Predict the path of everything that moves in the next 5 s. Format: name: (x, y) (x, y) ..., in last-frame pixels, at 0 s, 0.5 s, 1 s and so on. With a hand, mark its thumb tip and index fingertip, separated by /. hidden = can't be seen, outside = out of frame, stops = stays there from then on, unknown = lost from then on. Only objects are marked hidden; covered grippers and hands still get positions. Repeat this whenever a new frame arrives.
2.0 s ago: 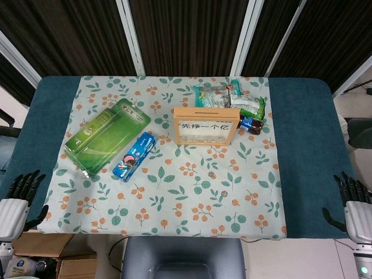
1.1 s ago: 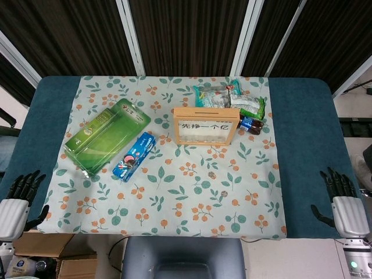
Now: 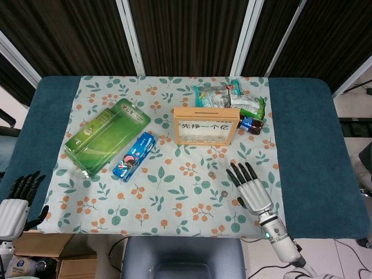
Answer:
silver coin: (224, 194) (224, 194) (224, 194) (224, 194) (225, 194) (226, 197) (227, 198) (227, 197) (227, 195) (230, 187) (238, 149)
right robot hand: (238, 198)/(227, 169) (231, 203)/(223, 185) (228, 203)/(224, 191) (227, 201)/(224, 192) (227, 200)/(224, 194) (227, 200)/(226, 196) (227, 199)/(224, 193) (227, 199)/(225, 194) (227, 196)/(227, 194) (229, 188)/(229, 185) (237, 150)/(238, 148)

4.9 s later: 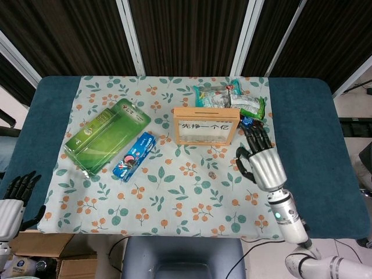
silver coin: (238, 159) (238, 109) (221, 106) hidden hidden hidden hidden hidden hidden hidden hidden
right robot hand: (237, 160)/(238, 158) (238, 110)/(238, 108) (221, 107)/(221, 104) (213, 113)/(213, 109) (211, 114)/(211, 110) (219, 113)/(216, 93) (256, 144)/(251, 115) (262, 175)/(255, 150) (239, 183)/(228, 156) (225, 184)/(211, 155) (220, 183)/(208, 159)

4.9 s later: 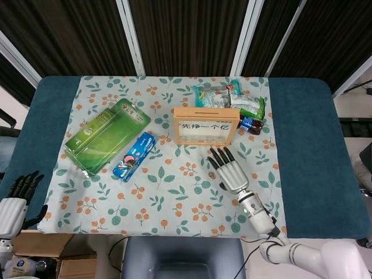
silver coin: (212, 174) (212, 174) (212, 174) (212, 175) (212, 176) (212, 177) (212, 177) (212, 176) (212, 175) (209, 162) (208, 139)
right robot hand: (221, 184)/(208, 157) (216, 183)/(210, 167) (215, 181)/(210, 170) (214, 180)/(210, 172) (214, 178)/(210, 173) (213, 179)/(211, 174) (212, 180)/(209, 171) (212, 178)/(210, 172) (211, 176)/(211, 173) (209, 163)/(209, 160) (208, 141)/(208, 137)

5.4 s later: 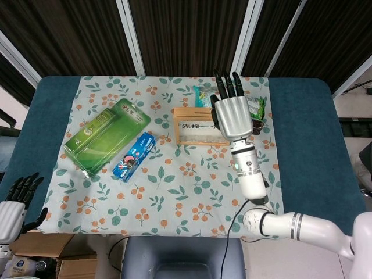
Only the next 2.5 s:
right robot hand: (213, 110)/(213, 106) (210, 110)/(211, 106) (209, 113)/(209, 109) (213, 115)/(211, 99) (248, 141)/(248, 109) (309, 193)/(317, 161)

